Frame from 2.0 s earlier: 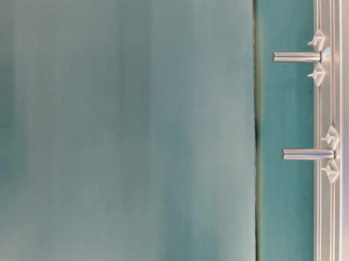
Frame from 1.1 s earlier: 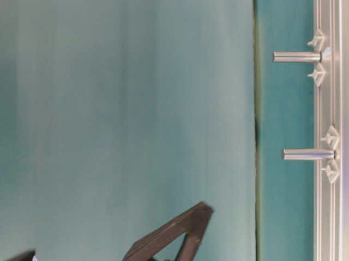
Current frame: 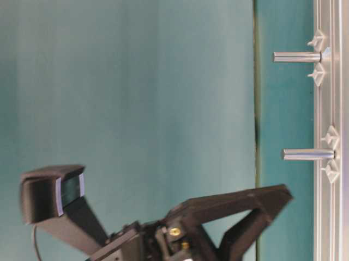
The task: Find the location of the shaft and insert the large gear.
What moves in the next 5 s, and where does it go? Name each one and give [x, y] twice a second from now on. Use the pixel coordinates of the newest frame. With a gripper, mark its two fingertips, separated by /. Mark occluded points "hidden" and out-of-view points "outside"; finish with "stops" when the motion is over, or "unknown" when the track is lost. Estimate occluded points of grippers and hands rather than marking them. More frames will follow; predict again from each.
robot's left gripper: [271, 191]/[273, 192] [320, 192]/[322, 193] outside outside outside outside [344, 182]/outside outside outside outside outside

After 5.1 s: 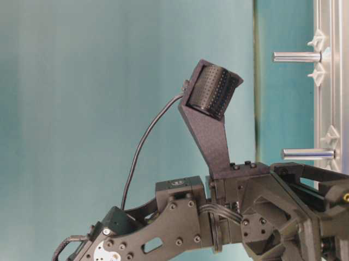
large blue gear: hidden hidden hidden hidden [334, 154] [284, 123] [257, 90] [248, 61] [254, 47] [264, 48] [275, 49]
robot's left gripper: outside outside outside outside [303, 148]/[340, 156] [236, 115]/[257, 119] [222, 85]/[238, 85] [220, 59]/[236, 58] [224, 48]/[240, 44] [236, 49]/[253, 45] [245, 49]/[264, 45]

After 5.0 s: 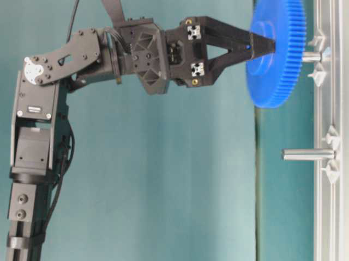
large blue gear: [276, 49] [275, 52] [273, 55] [272, 56] [272, 56] [272, 56] [272, 56] [272, 56] [287, 55] [310, 55] [310, 55]
robot's left gripper: [245, 50]/[264, 46] [250, 57]/[269, 54] [246, 68]/[263, 64] [245, 67]/[262, 64] [244, 67]/[261, 65] [242, 66]/[259, 64] [243, 66]/[259, 63] [240, 65]/[261, 61] [236, 57]/[257, 50] [237, 52]/[258, 42] [229, 55]/[249, 45]

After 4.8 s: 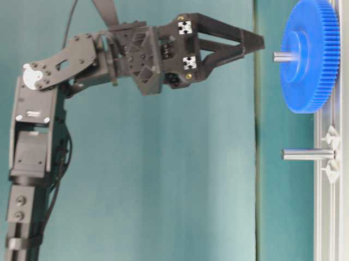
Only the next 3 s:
robot's left gripper: [234, 49]/[255, 38] [217, 67]/[235, 54] [203, 90]/[218, 80] [194, 111]/[206, 104] [173, 99]/[181, 90] [179, 63]/[190, 45] [180, 64]/[191, 47]

